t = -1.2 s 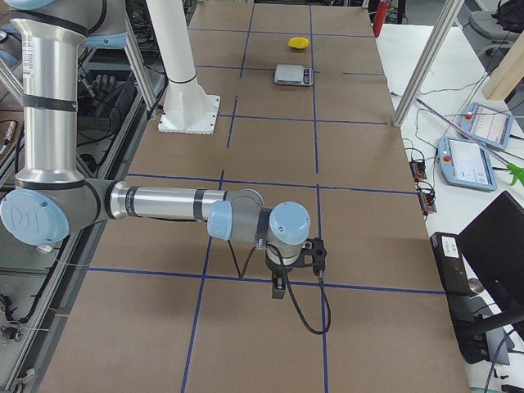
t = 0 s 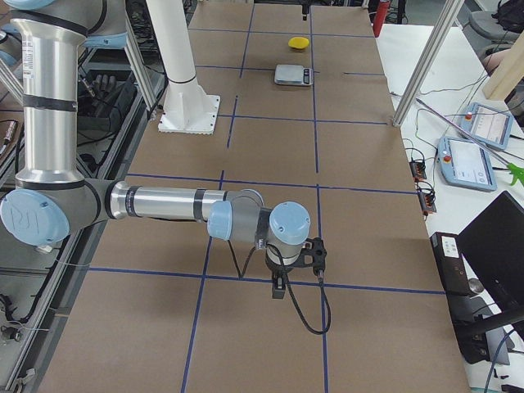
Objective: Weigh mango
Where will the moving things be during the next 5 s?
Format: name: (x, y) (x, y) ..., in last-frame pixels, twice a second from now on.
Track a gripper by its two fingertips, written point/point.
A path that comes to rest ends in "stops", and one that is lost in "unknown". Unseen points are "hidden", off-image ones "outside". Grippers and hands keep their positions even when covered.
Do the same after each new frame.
yellow mango: (299, 43) (299, 43) (299, 43) (300, 40) (300, 37) (299, 47) (296, 62) (294, 69) stops
right gripper: (305, 20)/(305, 15) (301, 33)/(301, 28) (298, 45)/(298, 39) (298, 43)/(298, 37) (297, 40)/(298, 34) (296, 51)/(297, 45) (294, 65)/(294, 59) (295, 62)/(295, 57) (301, 41)/(301, 36) (307, 20)/(307, 14) outside

